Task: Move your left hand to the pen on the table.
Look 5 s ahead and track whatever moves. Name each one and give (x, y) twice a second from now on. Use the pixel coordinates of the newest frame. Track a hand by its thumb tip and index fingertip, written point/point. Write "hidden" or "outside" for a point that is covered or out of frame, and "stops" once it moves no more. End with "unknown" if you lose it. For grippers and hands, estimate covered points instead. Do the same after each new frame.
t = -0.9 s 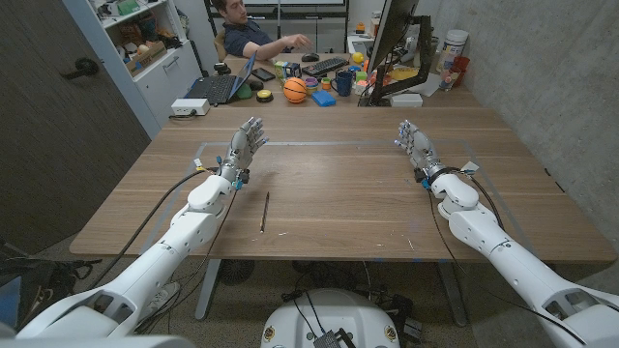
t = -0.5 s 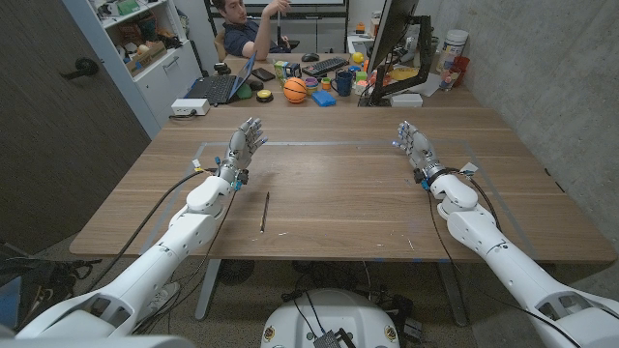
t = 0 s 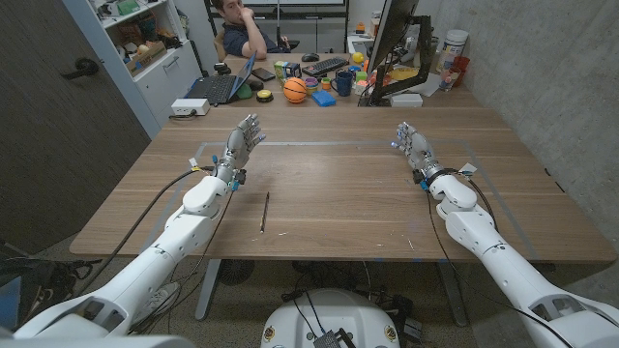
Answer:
left robot hand: (265, 135)/(256, 115) (260, 128)/(253, 106) (254, 121)/(250, 97) (256, 111)/(251, 91) (269, 117)/(260, 90) (281, 130)/(271, 95) (292, 146)/(285, 106) (298, 159)/(296, 120) (298, 170)/(297, 131) (298, 180)/(299, 142) (295, 188)/(297, 151)
human hand: (243, 15)/(244, 9) (243, 15)/(244, 10) (244, 16)/(245, 11) (241, 16)/(242, 11) (234, 16)/(235, 9) (233, 16)/(234, 10) (228, 19)/(227, 12) stops

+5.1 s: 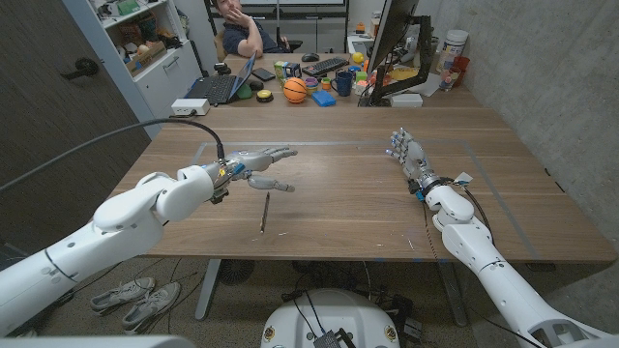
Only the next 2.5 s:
left robot hand: (294, 189)/(297, 153) (286, 197)/(292, 161) (276, 203)/(286, 170) (272, 206)/(284, 175) (268, 209)/(281, 179) (265, 212)/(280, 183)
human hand: (227, 18)/(229, 10) (246, 17)/(242, 9) (303, 45)/(310, 40) (303, 52)/(311, 48) (304, 59)/(312, 57) (305, 65)/(312, 64)

